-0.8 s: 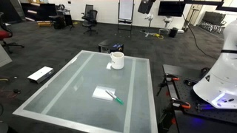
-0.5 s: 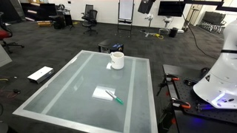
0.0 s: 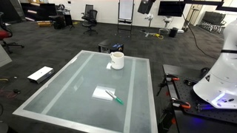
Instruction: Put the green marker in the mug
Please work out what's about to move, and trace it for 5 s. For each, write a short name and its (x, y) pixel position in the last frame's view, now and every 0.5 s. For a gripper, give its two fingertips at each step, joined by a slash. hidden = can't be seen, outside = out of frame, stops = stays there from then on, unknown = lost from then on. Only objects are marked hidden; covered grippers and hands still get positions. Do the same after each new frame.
gripper: (144, 13)/(140, 12) (145, 21)/(135, 24) (138, 40)/(126, 44) (129, 56)/(116, 61) (124, 69)/(112, 77) (123, 70)/(111, 77) (121, 76)/(110, 84) (116, 82)/(104, 90) (114, 87)/(103, 96) (114, 91)/(106, 98) (111, 94)/(109, 96)

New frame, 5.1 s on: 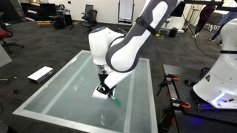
green marker: (114, 98) (120, 91) (126, 65) (122, 51) (118, 49) (113, 49) hidden hidden hidden hidden hidden
gripper: (111, 94)/(109, 96) (116, 89)/(115, 91) (122, 64)/(121, 66) (118, 49)/(117, 50) (116, 48)/(114, 49) (111, 45)/(109, 46) (109, 39)/(108, 40) (112, 37)/(111, 37) (118, 38)/(116, 38) (119, 42)/(118, 42) (122, 46)/(118, 46)

